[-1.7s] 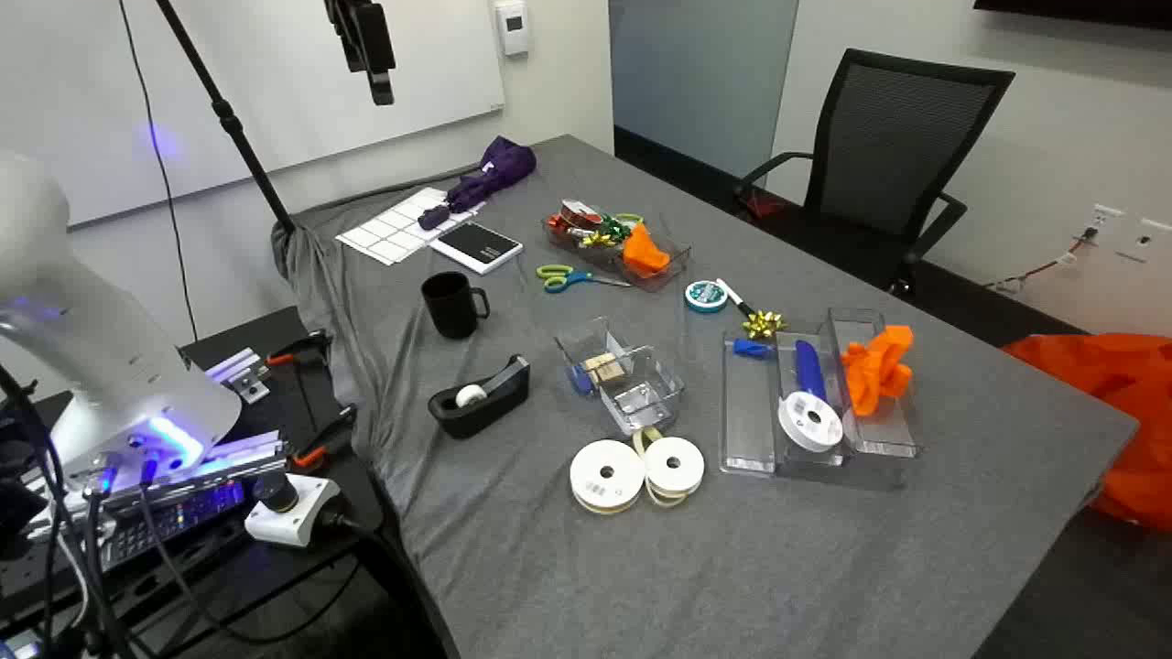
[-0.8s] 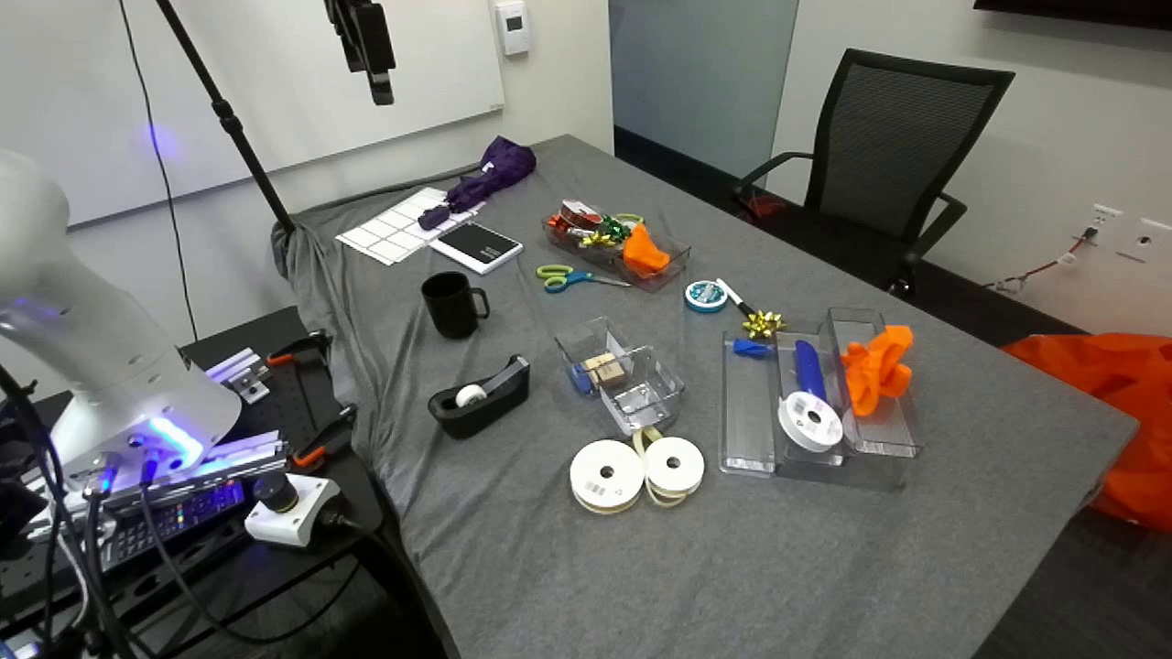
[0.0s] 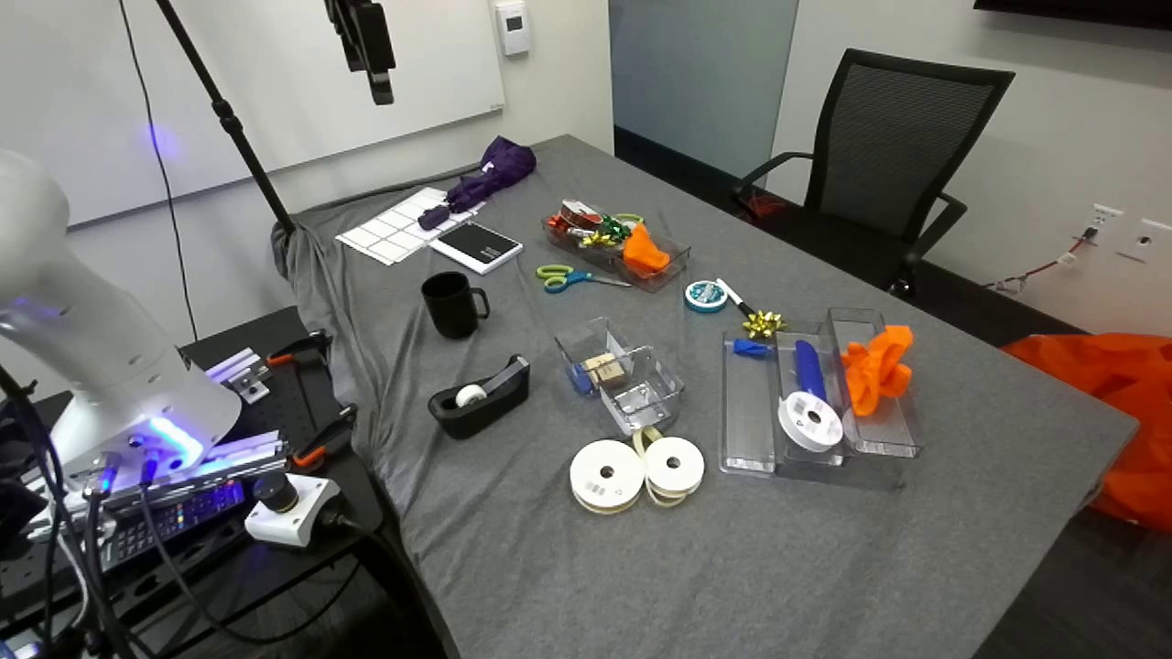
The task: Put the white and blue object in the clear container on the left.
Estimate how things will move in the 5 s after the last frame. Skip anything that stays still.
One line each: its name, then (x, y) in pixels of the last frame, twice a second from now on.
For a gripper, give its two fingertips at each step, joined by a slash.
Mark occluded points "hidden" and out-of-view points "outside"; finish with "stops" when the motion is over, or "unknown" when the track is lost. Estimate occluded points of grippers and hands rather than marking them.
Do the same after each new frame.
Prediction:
gripper: (386, 99)/(362, 70) (425, 81)/(404, 45) (523, 95)/(505, 59) (599, 127)/(590, 90) (607, 131)/(599, 94) (622, 164)/(620, 126) (649, 234)/(660, 197) (665, 239)/(674, 208) (684, 258)/(688, 229) (722, 280)/(715, 252) (729, 287)/(720, 258)

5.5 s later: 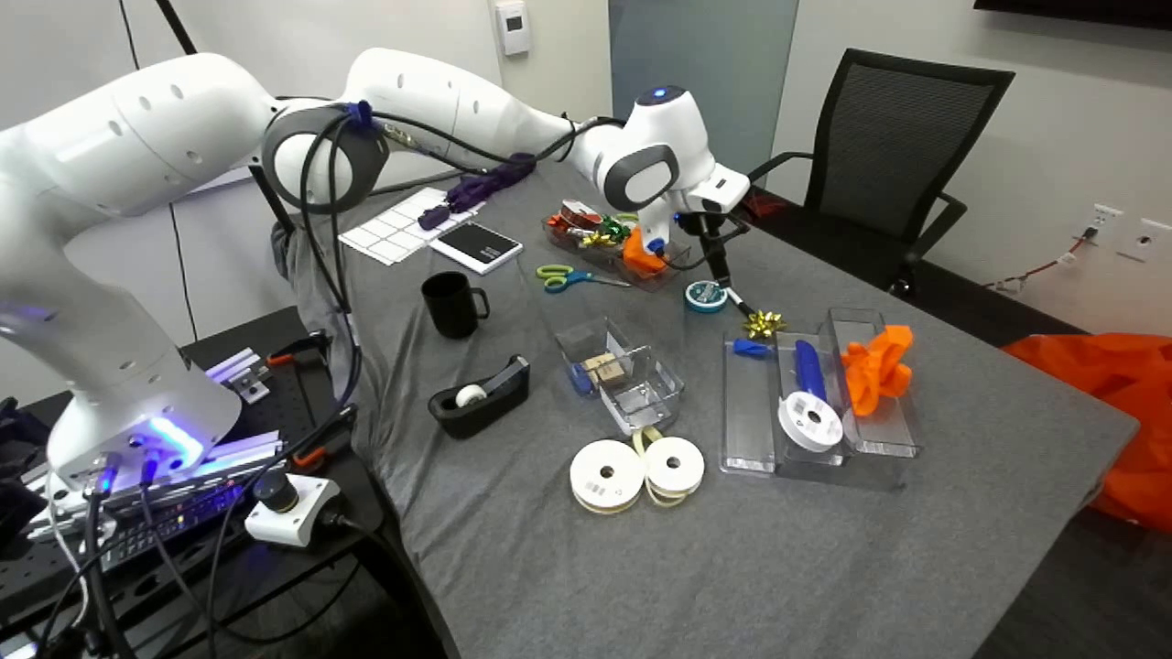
gripper: (727, 285)/(717, 256) (717, 297)/(707, 268) (717, 299)/(706, 270) (717, 299)/(705, 272) (717, 299)/(705, 272) (718, 297)/(704, 271) (717, 304)/(702, 278) (712, 316)/(698, 290) (713, 315)/(700, 291) (716, 290)/(699, 266) (707, 303)/(678, 281)

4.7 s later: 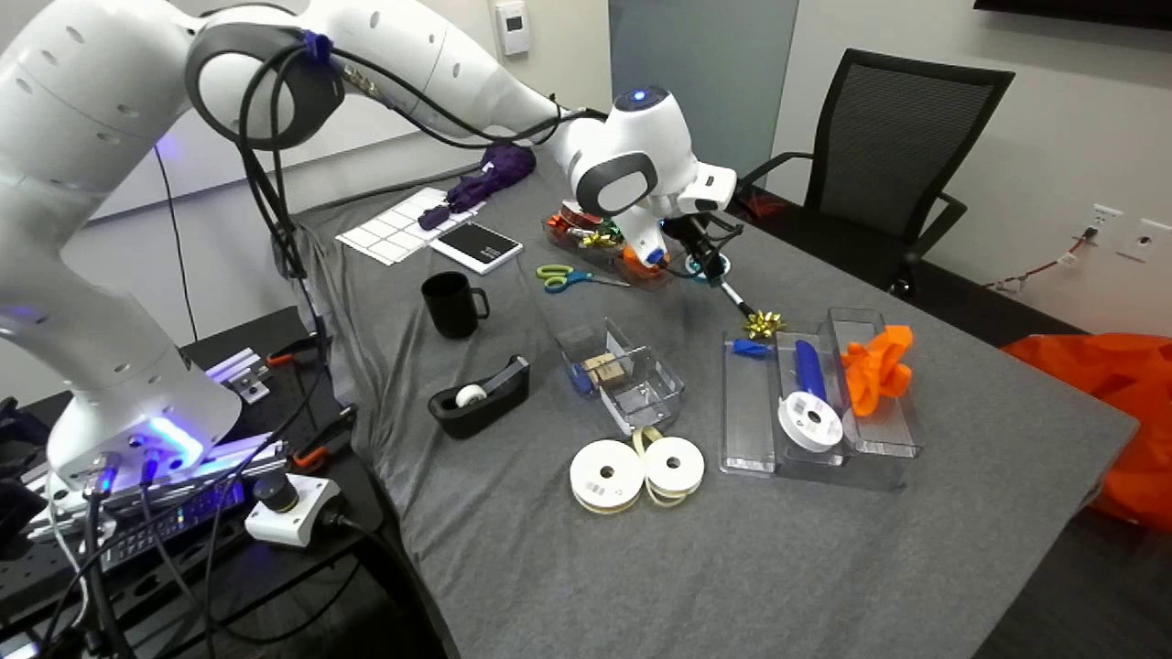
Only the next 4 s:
white and blue ribbon spool: (707, 267) (675, 310) (624, 330) (595, 321) (590, 299) (592, 298) (593, 317) (588, 329) (578, 341)
gripper: (716, 284)/(696, 260) (696, 321)/(665, 299) (649, 352)/(613, 329) (612, 338)/(578, 312) (603, 321)/(574, 292) (607, 322)/(577, 293) (608, 345)/(577, 316) (610, 346)/(577, 321) (593, 347)/(561, 324)

